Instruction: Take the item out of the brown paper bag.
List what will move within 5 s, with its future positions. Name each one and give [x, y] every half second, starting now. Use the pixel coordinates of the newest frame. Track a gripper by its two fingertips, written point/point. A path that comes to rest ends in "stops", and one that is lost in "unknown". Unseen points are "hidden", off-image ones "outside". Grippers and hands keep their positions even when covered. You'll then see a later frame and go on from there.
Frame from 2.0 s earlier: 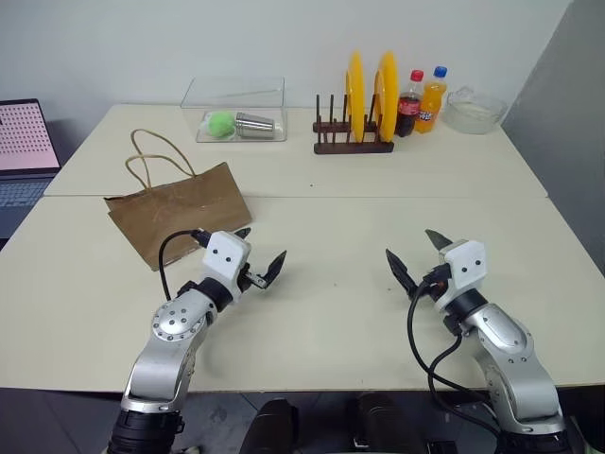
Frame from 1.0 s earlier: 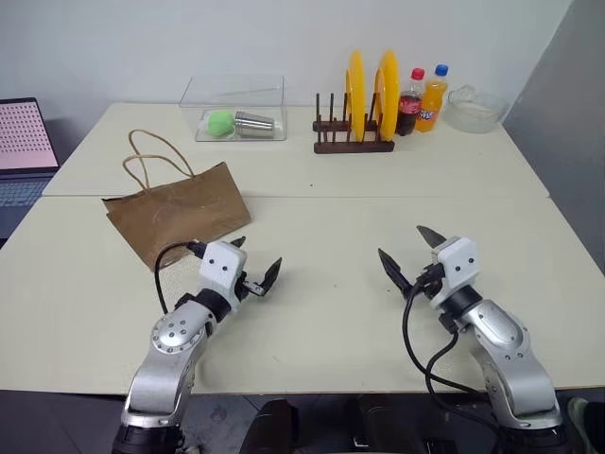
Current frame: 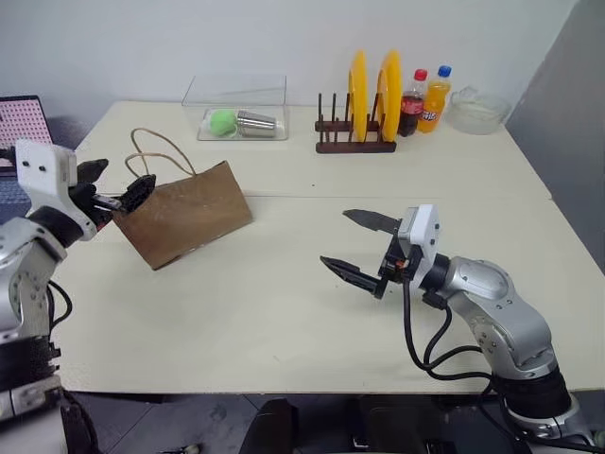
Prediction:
brown paper bag: [178, 212] [178, 212] [178, 212] [209, 201] [263, 188] [287, 184] [311, 180] [316, 180] [316, 181] [311, 181] [308, 180]
left gripper: [109, 161]/[155, 175] [140, 147]/[177, 158] [157, 146]/[161, 149] [186, 121]/[189, 125] [245, 101]/[248, 105] [279, 104]/[281, 108] [313, 108]/[315, 112] [319, 111]/[321, 114] [319, 111]/[321, 114] [303, 120]/[311, 133] [273, 138]/[289, 164]
right gripper: [342, 212]/[320, 256] [333, 208]/[311, 256] [320, 210]/[304, 268] [330, 209]/[314, 264] [360, 202]/[338, 251] [395, 195]/[365, 239] [431, 188]/[392, 227] [435, 185]/[394, 223] [430, 183]/[389, 222] [423, 181]/[384, 219] [417, 177]/[380, 216]

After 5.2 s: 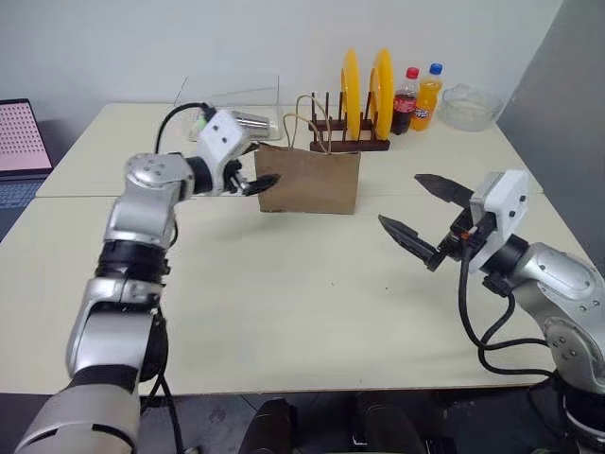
brown paper bag: [307, 180] [307, 180] [306, 180] [303, 191] [303, 215] [309, 230] [307, 229] [307, 228] [307, 218] [307, 213] [308, 211]
left gripper: [261, 145]/[281, 177] [243, 173]/[269, 204] [244, 200]/[273, 233] [247, 234]/[273, 269] [250, 253]/[268, 296] [263, 251]/[268, 301] [309, 256]/[299, 298] [320, 265]/[315, 281] [322, 241]/[321, 244] [323, 225]/[322, 229] [324, 218]/[323, 222]
right gripper: [414, 176]/[378, 215] [384, 162]/[359, 192] [351, 148]/[340, 168] [338, 166]/[334, 179] [341, 207]/[337, 215] [342, 242]/[338, 252] [352, 277]/[347, 295] [352, 280]/[347, 298] [327, 285]/[324, 305] [303, 281]/[304, 314] [297, 288]/[298, 306]

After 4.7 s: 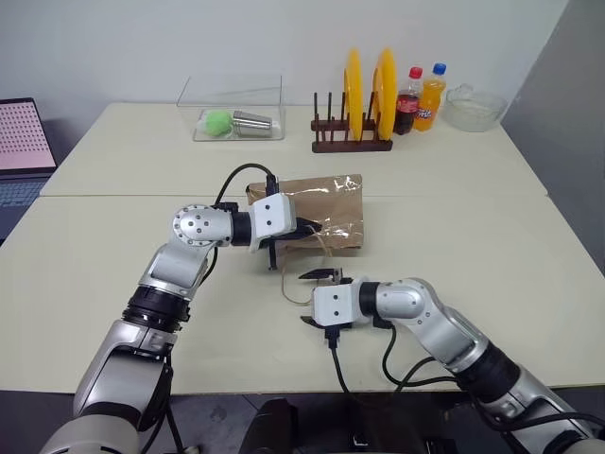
brown paper bag: [307, 214] [308, 210] [316, 208] [312, 203] [311, 199] [312, 201] [311, 204] [310, 208] [311, 214] [311, 219] [308, 215]
white bottle with blue label: hidden hidden hidden [300, 209] [300, 209] [301, 208] [298, 214] [296, 222] [297, 227] [299, 232] [337, 222]
left gripper: [322, 225]/[321, 229] [325, 214]/[324, 217] [319, 171]/[319, 175] [313, 126]/[313, 130] [314, 109]/[314, 112] [320, 127]/[320, 131] [318, 120]/[318, 124] [315, 107]/[315, 111] [314, 112]/[314, 116] [313, 117]/[313, 121] [309, 124]/[309, 128]
right gripper: [298, 277]/[300, 318] [297, 295]/[297, 298] [300, 294]/[301, 297] [301, 298]/[302, 301] [306, 298]/[307, 307] [316, 292]/[317, 318] [306, 251]/[301, 280] [292, 212]/[280, 241] [294, 216]/[286, 243] [295, 220]/[292, 245] [336, 211]/[330, 235]

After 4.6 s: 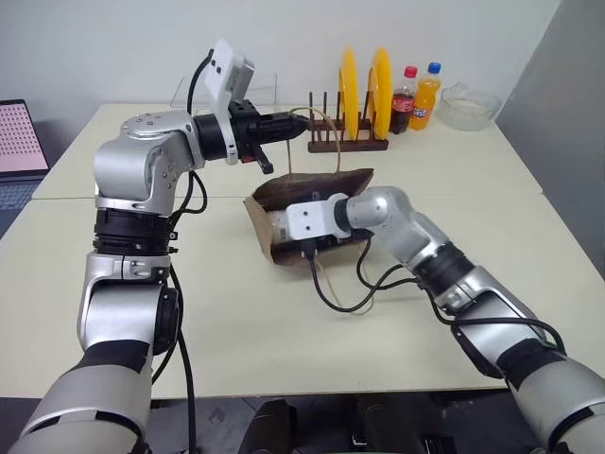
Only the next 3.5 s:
brown paper bag: [309, 216] [307, 215] [305, 213] [304, 212] [303, 208] [298, 203] [277, 194] [279, 197]
white bottle with blue label: [293, 225] [348, 221] [403, 218] [434, 216] [435, 213] [438, 210] [439, 205] [440, 202]
left gripper: [309, 120]/[309, 124] [309, 125]/[309, 129] [308, 130]/[308, 134] [306, 133]/[306, 138] [294, 132]/[297, 141] [273, 133]/[285, 154] [224, 138]/[248, 169] [221, 162]/[251, 181]
right gripper: [291, 214]/[287, 238] [348, 210]/[341, 235] [404, 207]/[394, 231] [432, 207]/[419, 233] [411, 215]/[388, 247] [391, 213]/[358, 246] [382, 208]/[348, 237] [383, 201]/[348, 233]

